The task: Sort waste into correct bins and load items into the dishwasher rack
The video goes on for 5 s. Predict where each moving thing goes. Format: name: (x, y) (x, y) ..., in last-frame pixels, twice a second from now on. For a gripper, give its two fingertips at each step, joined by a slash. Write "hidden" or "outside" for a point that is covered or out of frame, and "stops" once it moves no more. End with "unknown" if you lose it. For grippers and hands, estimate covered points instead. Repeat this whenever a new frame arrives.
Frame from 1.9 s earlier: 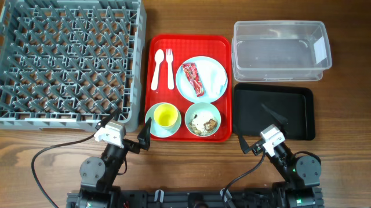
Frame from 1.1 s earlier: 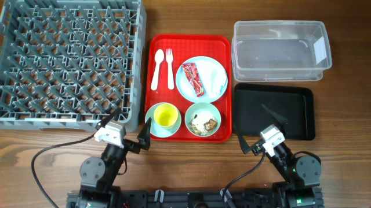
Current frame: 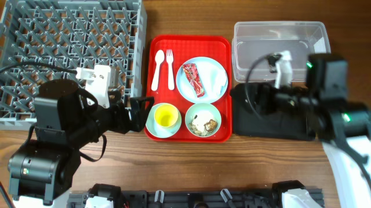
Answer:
red wrapper: (194, 79) (194, 79) (197, 77) (237, 54) (251, 48) (244, 54) stops
crumpled white napkin: (219, 81) hidden hidden (219, 81) (219, 81) hidden hidden hidden (244, 56) stops
robot's right gripper: (231, 92)/(249, 89) (189, 78)/(210, 72) (198, 79)/(198, 79) (256, 33)/(256, 33) (228, 50)/(244, 50) (210, 83)/(222, 82) (236, 47)/(236, 47) (240, 43)/(262, 44) (206, 117)/(219, 115) (185, 120)/(191, 119) (190, 120)/(198, 119)

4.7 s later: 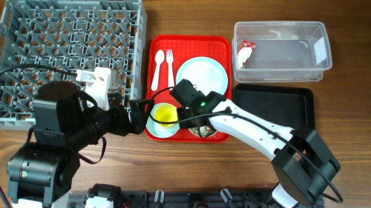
green bowl: (203, 120) (210, 121) (212, 115) (245, 103) (255, 99) (256, 100) (253, 101) (223, 90) (214, 99) (213, 112) (210, 117)
rice and food scraps: (203, 124) (210, 125) hidden (256, 106) (261, 117) (261, 120) (260, 120) (258, 113) stops
robot's right gripper: (186, 119)/(191, 118) (187, 117)/(196, 117) (194, 117)/(195, 117) (235, 93)/(235, 93) (252, 98)/(252, 98) (253, 97)/(253, 97) (253, 96)/(253, 96) (202, 95)/(202, 95) (194, 83)/(194, 83) (196, 121)/(196, 121) (178, 115)/(187, 112)

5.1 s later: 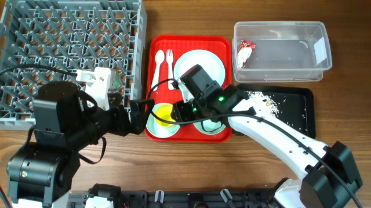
yellow cup: (166, 116) (168, 115) (184, 89) (180, 99) (173, 102) (173, 99) (172, 99) (174, 99) (177, 97) (176, 99) (175, 101)
robot's left gripper: (122, 96)/(152, 103) (123, 103)/(153, 109) (110, 107)/(140, 105) (153, 92)/(152, 91) (174, 108)/(171, 110) (173, 108)/(170, 112) (172, 106)/(170, 110) (168, 101)/(166, 105) stops
robot's right gripper: (173, 116)/(181, 112) (176, 112)/(178, 111) (197, 85)/(197, 85) (190, 90)/(190, 90) (178, 92)/(178, 92) (180, 90)/(180, 89) (181, 92)/(181, 92) (181, 92)/(181, 92) (182, 93)/(182, 92) (182, 93)/(182, 93) (181, 97)/(183, 89)

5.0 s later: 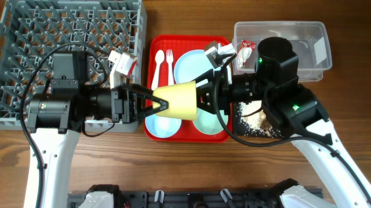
yellow cup: (175, 101) (129, 99) (114, 106) (117, 112) stops
robot's left gripper: (167, 99)/(165, 104) (106, 108)/(121, 103) (102, 108)/(120, 101) (93, 98)/(123, 86) (77, 119)/(115, 117) (76, 123)/(115, 123) (76, 123)/(115, 123) (76, 123)/(115, 123) (76, 123)/(115, 123) (110, 70)/(140, 65) (152, 70)/(166, 70)
robot's right gripper: (181, 97)/(183, 89) (193, 103)/(199, 98) (179, 117)/(189, 112) (184, 115)/(195, 110) (188, 109)/(203, 105) (184, 96)/(209, 83) (246, 106)/(278, 94) (244, 113)/(274, 103) stops

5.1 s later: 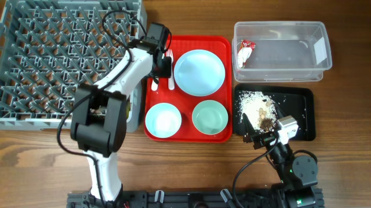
white spoon: (157, 69) (161, 70) (148, 68) (134, 66) (128, 76) hidden hidden hidden hidden hidden (129, 80)
white fork: (170, 69) (172, 69) (172, 69) (172, 69) (172, 69) (172, 69) (171, 70) (168, 73) (165, 76) (150, 79) (133, 83)
robot's left gripper: (155, 72)/(167, 73) (158, 69)/(167, 69) (160, 72)/(161, 72) (136, 53)/(137, 53) (121, 63)/(140, 65) (156, 69)/(170, 69) (165, 76)/(175, 76) (163, 71)/(173, 71) (167, 72)/(167, 72) (134, 55)/(136, 55) (114, 68)/(135, 69)

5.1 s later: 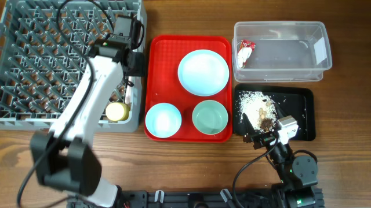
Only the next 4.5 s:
green bowl: (210, 117) (210, 117) (207, 120) (163, 83) (129, 54) (119, 51) (110, 48) (110, 48) (115, 50) (121, 52)
robot's left gripper: (117, 66)/(137, 67) (178, 107)/(193, 109) (193, 120)/(193, 120) (161, 80)/(161, 80) (84, 47)/(84, 47) (93, 47)/(93, 47) (91, 46)/(91, 46) (109, 47)/(120, 52) (140, 84)/(160, 87) (144, 122)/(159, 121)

